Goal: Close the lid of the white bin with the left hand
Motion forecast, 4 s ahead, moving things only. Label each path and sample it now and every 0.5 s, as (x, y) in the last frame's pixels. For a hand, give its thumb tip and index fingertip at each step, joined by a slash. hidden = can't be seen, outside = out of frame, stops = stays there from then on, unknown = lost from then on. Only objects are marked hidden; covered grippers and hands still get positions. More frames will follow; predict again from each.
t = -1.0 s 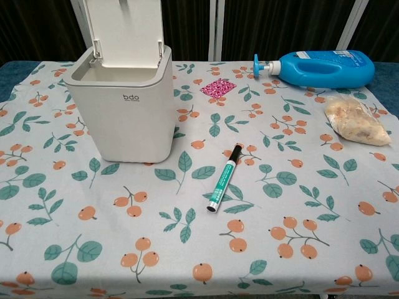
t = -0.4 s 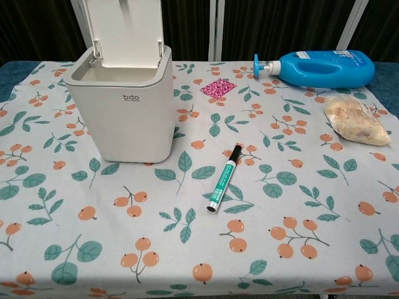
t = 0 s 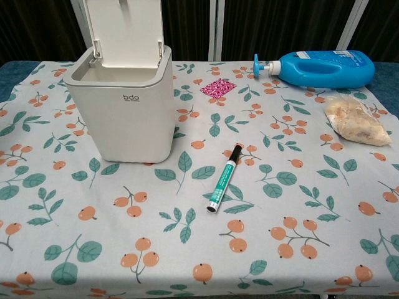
white bin lid: (126, 31) (126, 31) (126, 31) (121, 32) (117, 40) (119, 53) (121, 64) stops
left robot hand: outside (29, 46)/(23, 17) (82, 22)/(89, 15) (79, 34)/(101, 13) (76, 59)/(114, 26) (78, 88)/(120, 51) (80, 110)/(124, 72) (78, 105)/(121, 66) (69, 86)/(108, 44)

